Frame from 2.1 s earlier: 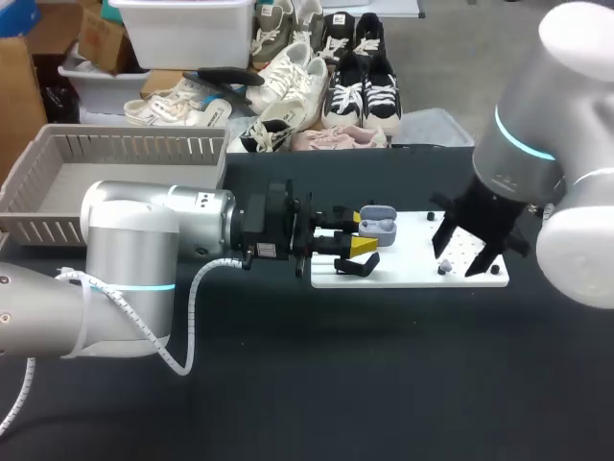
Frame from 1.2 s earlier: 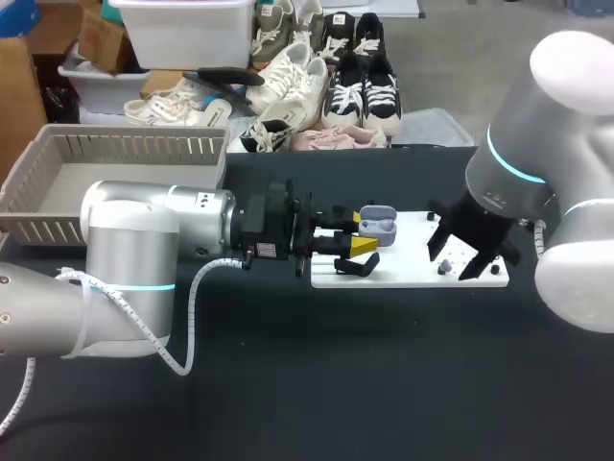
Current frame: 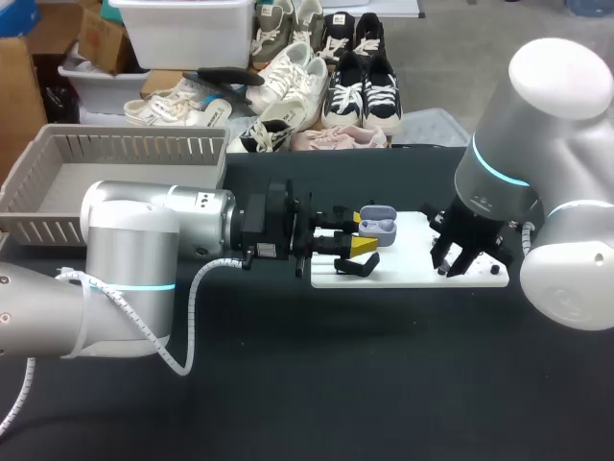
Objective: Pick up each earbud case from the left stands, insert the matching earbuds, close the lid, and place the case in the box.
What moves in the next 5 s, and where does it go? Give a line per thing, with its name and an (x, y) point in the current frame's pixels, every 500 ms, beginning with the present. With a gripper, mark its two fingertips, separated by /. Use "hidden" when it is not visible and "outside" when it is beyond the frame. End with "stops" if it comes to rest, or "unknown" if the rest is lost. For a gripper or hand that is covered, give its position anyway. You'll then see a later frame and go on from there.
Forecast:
lavender earbud: (445, 266) (446, 263) (467, 263) (480, 238) (447, 216) (402, 206) (379, 203) (375, 197) (370, 202) (370, 207) (370, 211)
robot's right gripper: (442, 268)/(450, 273) (444, 264)/(452, 269) (464, 264)/(472, 269) (480, 239)/(490, 242) (438, 218)/(449, 219) (395, 205)/(407, 206) (375, 203)/(386, 203) (372, 197)/(383, 197) (365, 202)/(376, 201) (365, 206)/(375, 206) (366, 213)/(376, 213)

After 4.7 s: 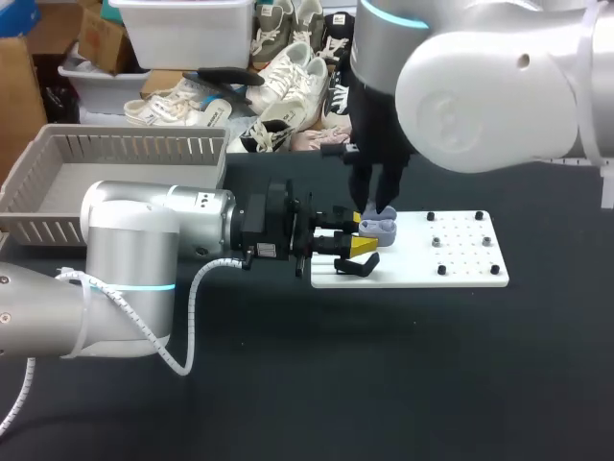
lavender earbud: (370, 209) (370, 213) (370, 216) (370, 219) (370, 222) (370, 223) (369, 224) (369, 224) (369, 225) (369, 225) hidden
robot's right gripper: (365, 209)/(376, 208) (365, 215)/(376, 214) (365, 217)/(375, 216) (366, 218)/(376, 218) (366, 221)/(376, 221) (366, 226)/(376, 226) (356, 217)/(386, 215) (379, 192)/(442, 198) (388, 196)/(450, 200) (390, 206)/(453, 210) (388, 210)/(452, 214)

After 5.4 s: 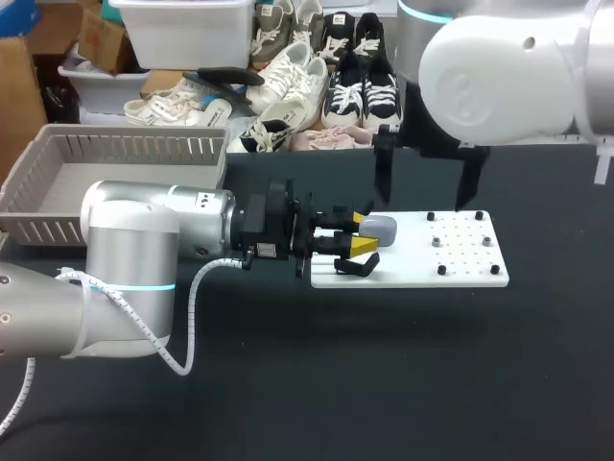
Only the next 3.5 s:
lavender earbud case: (378, 230) (373, 225) (348, 196) (272, 173) (218, 168) (165, 163) (156, 178) (160, 209)
robot's left gripper: (376, 227)/(375, 241) (376, 227)/(375, 241) (346, 192)/(347, 206) (266, 172)/(270, 184) (189, 175)/(195, 183) (152, 168)/(161, 175) (142, 153)/(159, 165) (177, 131)/(206, 163)
robot's right gripper: (392, 202)/(456, 208) (414, 177)/(481, 182) (433, 177)/(500, 182) stops

